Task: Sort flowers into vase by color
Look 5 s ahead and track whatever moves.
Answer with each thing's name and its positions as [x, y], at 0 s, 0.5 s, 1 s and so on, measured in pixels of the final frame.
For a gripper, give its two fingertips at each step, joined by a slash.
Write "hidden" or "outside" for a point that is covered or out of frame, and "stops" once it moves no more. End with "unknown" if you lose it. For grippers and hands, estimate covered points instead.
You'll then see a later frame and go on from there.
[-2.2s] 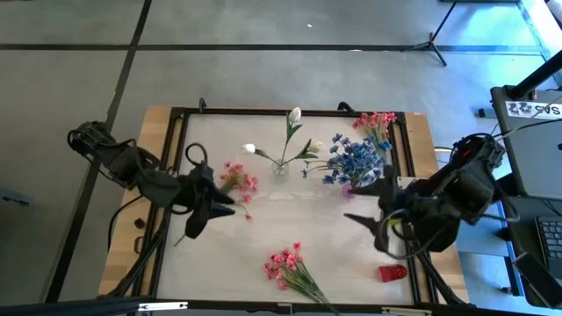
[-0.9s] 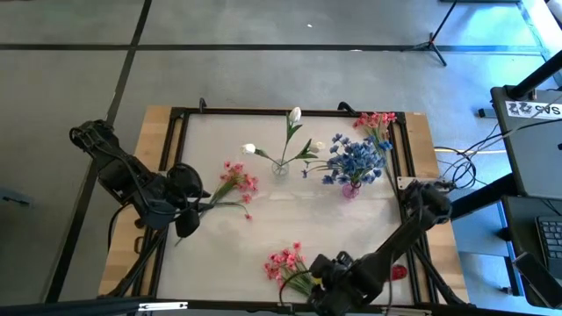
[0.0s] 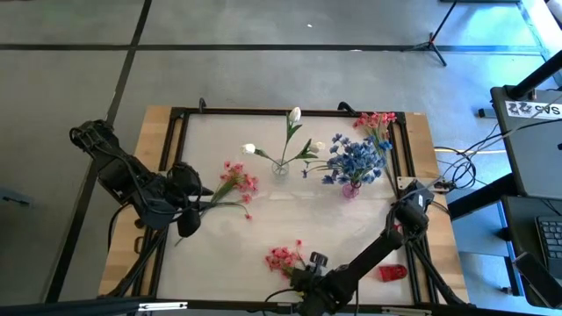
pink flower bunch: [292, 268] [297, 254] [336, 253] [365, 272] [399, 268] [449, 256] [447, 262] [437, 273] [420, 274] [403, 261] [391, 245]
robot's left gripper: [214, 195]/[216, 205] [219, 186]/[222, 196] [226, 185]/[229, 195] [233, 186]/[235, 197] [234, 185]/[236, 196] [236, 178]/[239, 188] [238, 171]/[241, 180] [239, 166]/[243, 174] stops
robot's right gripper: [300, 283]/[303, 274] [314, 260]/[314, 259] [352, 255]/[353, 254] [370, 272]/[370, 271] [393, 270]/[393, 270] [434, 259]/[433, 259] [437, 267]/[437, 266] [424, 278]/[422, 277] [416, 278]/[410, 275] [424, 276]/[405, 266] [424, 241]/[409, 228]

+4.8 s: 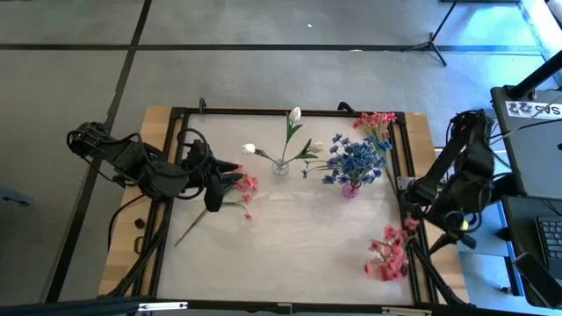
pink flower bunch: [378, 135] [378, 135] [378, 135] [378, 135] [378, 135] [378, 135] [378, 135] [378, 135] [378, 135] [378, 137] [386, 109]
robot's left gripper: [238, 167]/[242, 175] [236, 166]/[241, 175] [238, 146]/[244, 155] [239, 135]/[244, 144] [237, 142]/[241, 152] [238, 147]/[242, 157] [238, 151]/[241, 162] [235, 152]/[239, 163] [234, 154]/[237, 164] stops
robot's right gripper: [426, 256]/[409, 245] [401, 156]/[400, 143] [419, 103]/[422, 97] [400, 124]/[405, 119] [369, 83]/[378, 82] [384, 90]/[395, 90] [376, 113]/[386, 113] [374, 131]/[384, 129] [368, 140]/[381, 138] [374, 140]/[375, 140] [371, 115]/[372, 115]

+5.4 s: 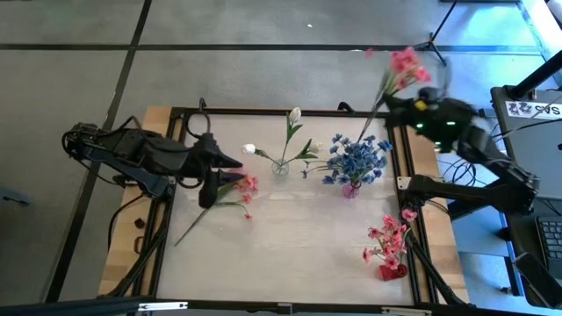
pink flower bunch: [395, 81] [480, 46] [494, 113] [492, 178] [480, 232] [471, 273] [479, 273] [458, 262] [450, 254] [426, 248] [413, 241]
robot's left gripper: [242, 166]/[244, 176] [251, 171]/[249, 183] [252, 151]/[254, 160] [260, 151]/[264, 159] [258, 148]/[263, 155] [257, 150]/[262, 157] [254, 138]/[260, 143] stops
robot's right gripper: [383, 95]/[383, 95] [447, 67]/[447, 67] [467, 145]/[467, 145] [471, 212]/[471, 212] [480, 260]/[480, 260] [461, 272]/[461, 272] [469, 279]/[469, 279] [458, 273]/[458, 273] [444, 268]/[444, 268] [433, 266]/[429, 265] [424, 263]/[414, 258]

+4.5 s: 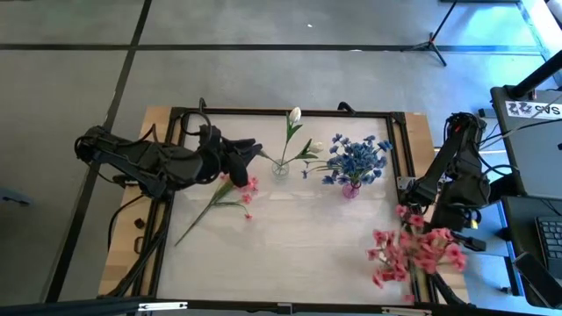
pink flower bunch: [393, 248] [393, 242] [393, 236] stops
pink flower bunch: [426, 248] [413, 241] [411, 228] [405, 233] [409, 228] stops
robot's left gripper: [255, 140]/[261, 145] [256, 140]/[262, 145] [252, 149]/[259, 154] [251, 155]/[257, 160] [251, 165]/[256, 171] [249, 166]/[254, 172] [252, 178]/[258, 185] [234, 203]/[240, 209] [187, 217]/[198, 223] [188, 213]/[200, 220] [196, 206]/[207, 214]
robot's right gripper: [433, 266]/[429, 265] [424, 263]/[414, 258] [430, 255]/[413, 244] [423, 264]/[409, 252] [432, 256]/[421, 244] [437, 251]/[436, 250] [444, 233]/[438, 224] [440, 205]/[435, 198] [427, 163]/[422, 156] [421, 150]/[418, 143] [420, 148]/[417, 140]

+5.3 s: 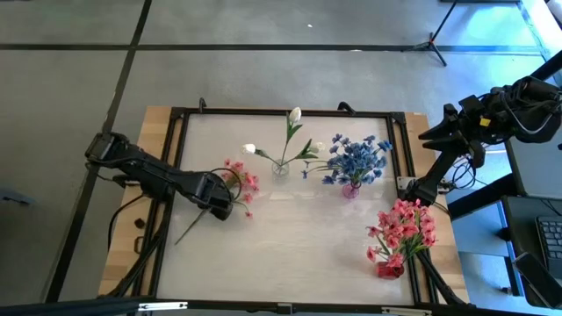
pink flower bunch: [232, 187] [242, 194] [252, 201] [263, 182] [299, 164] [298, 168] [304, 172] [340, 170] [396, 218] [451, 266] [472, 303]
robot's left gripper: [205, 201]/[216, 208] [216, 201]/[219, 202] [232, 227]/[232, 227] [262, 222]/[262, 222] [306, 202]/[306, 202] [307, 204]/[307, 204] [306, 201]/[306, 205] [274, 192]/[273, 204] [241, 190]/[236, 203] stops
robot's right gripper: [420, 147]/[417, 140] [420, 140]/[417, 131] [428, 142]/[424, 131] [413, 151]/[414, 132] [344, 206]/[345, 179] [299, 212]/[297, 186] [293, 199]/[293, 198] [327, 186]/[326, 185] [420, 185]/[419, 184] [484, 278]/[482, 277] [440, 312]/[439, 312]

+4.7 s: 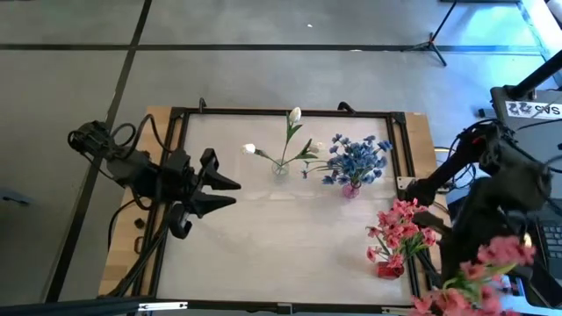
pink flower bunch: [392, 235] [392, 235] [392, 235] [391, 234] [390, 235] [387, 235] [390, 233] [381, 231] [376, 231] stops
pink flower bunch: [410, 228] [410, 228] [410, 228] [408, 226] [406, 227] [400, 230] [401, 228] [395, 229] [388, 231] [385, 228] [385, 225]
pink flower bunch: [473, 285] [470, 308] [459, 300] [455, 291] [438, 289] [418, 291] [417, 289] [439, 284] [427, 274] [407, 266] [407, 262]
red glass vase: [390, 270] [390, 270] [390, 270] [390, 270] [390, 270] [392, 268] [393, 264] [391, 261] stops
robot's left gripper: [240, 188]/[235, 201] [246, 194]/[242, 206] [247, 204]/[242, 217] stops
robot's right gripper: [448, 290]/[447, 289] [433, 314]/[432, 314] [432, 302]/[432, 302] [434, 288]/[434, 288] [422, 288]/[421, 287] [414, 287]/[408, 284] [418, 285]/[411, 282] [423, 277]/[423, 276] [409, 271]/[408, 271] [398, 267]/[393, 261] [405, 264]/[394, 254]

